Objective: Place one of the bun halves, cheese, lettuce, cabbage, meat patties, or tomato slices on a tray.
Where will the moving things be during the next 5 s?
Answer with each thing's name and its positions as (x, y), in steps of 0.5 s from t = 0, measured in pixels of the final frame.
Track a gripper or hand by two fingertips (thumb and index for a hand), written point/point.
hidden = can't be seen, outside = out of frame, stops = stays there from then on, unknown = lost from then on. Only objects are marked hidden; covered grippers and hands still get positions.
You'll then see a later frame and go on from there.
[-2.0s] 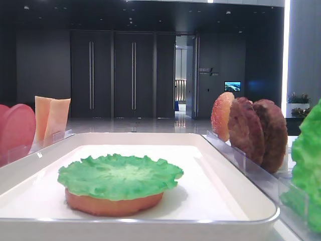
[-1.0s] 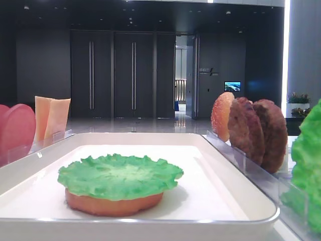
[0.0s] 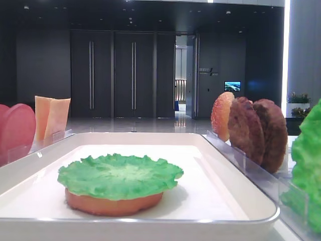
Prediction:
human hand: outside outside outside outside outside (254, 52)/(250, 58) (170, 55)/(167, 63) outside outside outside outside
robot's left gripper: outside outside outside outside outside/(23, 69) outside/(41, 93) (4, 108)/(51, 111) (10, 117)/(57, 120) (14, 127)/(53, 130) (14, 127)/(41, 130) (3, 127)/(17, 129)

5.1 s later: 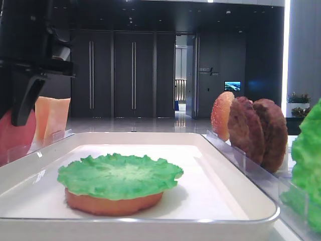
red tomato slice: (16, 136) (16, 131) (21, 123) (39, 93) (54, 50) (70, 71) (112, 90) (127, 110) (129, 131) (133, 132) (135, 139)
robot's left gripper: (4, 127)/(15, 129) (4, 126)/(8, 127) (15, 115)/(18, 115) (31, 81)/(34, 81) (44, 41)/(47, 40) (62, 61)/(66, 59) (98, 84)/(101, 81) (115, 106)/(118, 103) (118, 128)/(121, 125) (124, 122)/(127, 119) (124, 135)/(127, 132)

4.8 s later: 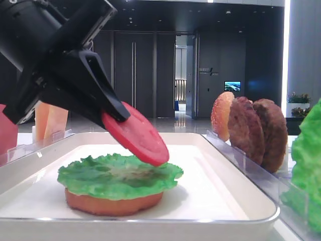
red tomato slice: (135, 133) (134, 145) (134, 147) (124, 161) (121, 169) stops
robot's left gripper: (124, 129)/(128, 125) (123, 143)/(127, 140) (122, 145)/(128, 139) (94, 171)/(136, 132) (70, 170)/(119, 130) (30, 129)/(83, 93) outside outside outside outside outside

